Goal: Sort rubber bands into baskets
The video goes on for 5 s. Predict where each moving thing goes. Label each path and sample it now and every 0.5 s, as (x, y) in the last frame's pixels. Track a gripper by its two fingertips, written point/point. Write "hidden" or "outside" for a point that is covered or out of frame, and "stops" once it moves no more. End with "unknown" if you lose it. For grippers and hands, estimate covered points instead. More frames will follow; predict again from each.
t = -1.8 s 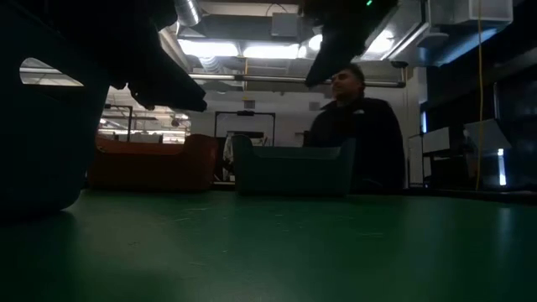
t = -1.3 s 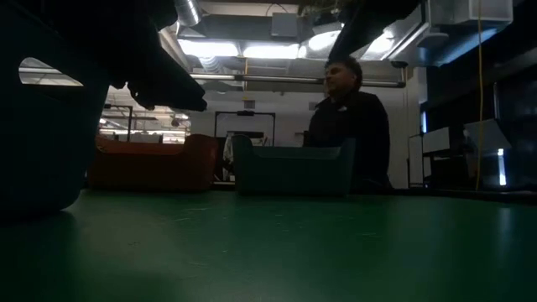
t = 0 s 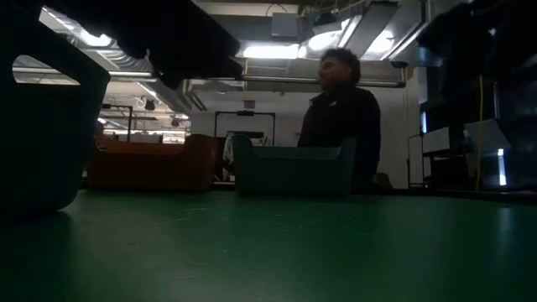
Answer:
robot's left gripper: (241, 70)/(237, 50) (242, 83)/(238, 64) (242, 84)/(239, 65) (242, 84)/(239, 66) (242, 85)/(239, 67) (242, 85)/(239, 67) (242, 85)/(239, 66) (246, 76)/(244, 54) stops
robot's right gripper: (502, 62)/(455, 84) outside outside outside outside outside outside (488, 66)/(488, 66) outside outside outside

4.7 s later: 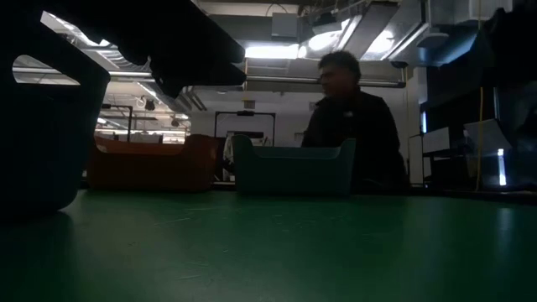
tan rubber band: hidden (512, 105) (401, 66) (341, 78) (318, 77) (302, 69) (287, 60) (263, 49) (243, 47) (174, 47) (101, 40)
robot's left gripper: (245, 78)/(242, 58) (248, 71)/(246, 49) (270, 36)/(270, 9) (287, 40)/(289, 14) (288, 44)/(289, 21) (270, 43)/(272, 23) (279, 7)/outside outside outside outside outside

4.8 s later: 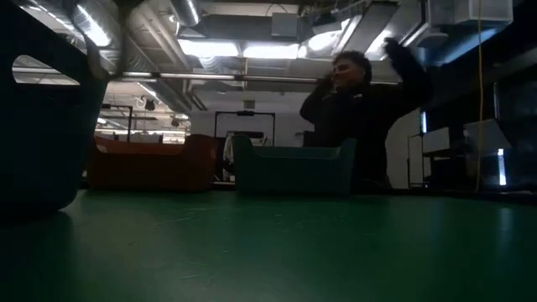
tan rubber band: hidden hidden hidden hidden hidden (517, 183) (489, 136) (417, 105) (363, 85) (328, 72) (288, 60)
robot's left gripper: outside outside outside outside (141, 18)/outside (162, 45)/(148, 33) (202, 54)/(192, 43) (246, 58)/(242, 36) (287, 26)/outside (305, 46)/(315, 14) (317, 8)/outside
robot's right gripper: outside outside outside outside/(533, 142) outside (535, 198)/(532, 196) (435, 93)/(435, 93) (375, 36)/(375, 36) (330, 6)/(330, 5) outside outside

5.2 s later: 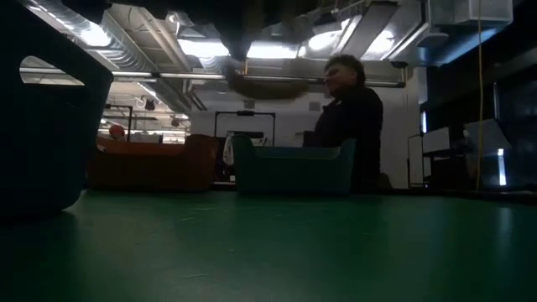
tan rubber band: (270, 55) (284, 65) (264, 62) (227, 45) (166, 27) (55, 42) hidden hidden hidden hidden hidden
robot's left gripper: outside outside outside outside outside (84, 2)/(83, 2) outside outside (81, 7)/outside (105, 35)/(83, 12) outside
robot's right gripper: outside outside outside outside (456, 26)/(423, 40) (456, 24)/(424, 41) (456, 24)/(424, 41) (485, 25)/(443, 48) outside outside (519, 155)/(517, 155)

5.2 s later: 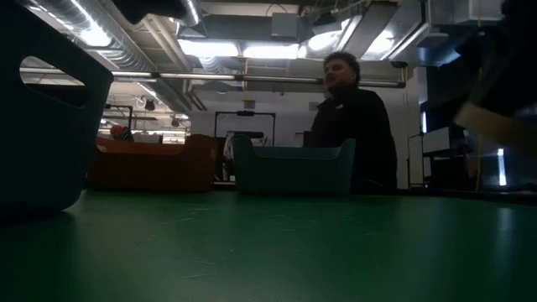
tan rubber band: (502, 131) (469, 150) (405, 149) (337, 119) (319, 99) (293, 68) (273, 48) (253, 52) (211, 46) (171, 32) hidden
robot's left gripper: (183, 13)/outside (225, 4)/outside (245, 50)/(243, 17) (274, 48)/(273, 6) (282, 17)/outside (292, 32)/outside outside outside outside outside outside
robot's right gripper: (474, 117)/(473, 118) (386, 85)/(385, 86) (338, 69)/(338, 69) (317, 38)/(317, 38) (307, 31)/(307, 31) outside outside outside outside outside outside

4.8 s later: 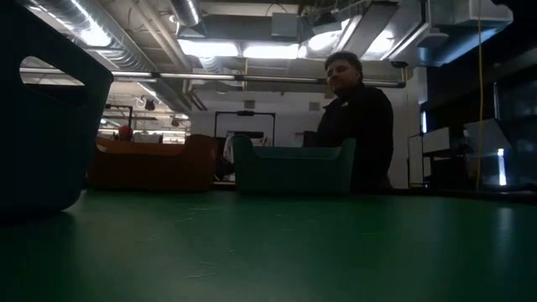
tan rubber band: hidden hidden hidden hidden hidden hidden (490, 112) (456, 106) (400, 96) (344, 95) (341, 87)
robot's left gripper: outside outside outside outside outside outside outside (237, 2)/outside (310, 34)/(313, 8) (324, 42)/(330, 15) (321, 35)/(330, 9)
robot's right gripper: outside outside outside outside outside outside (530, 77)/(528, 78) (385, 54)/(385, 54) (344, 13)/(343, 13) (325, 2)/(325, 2) outside

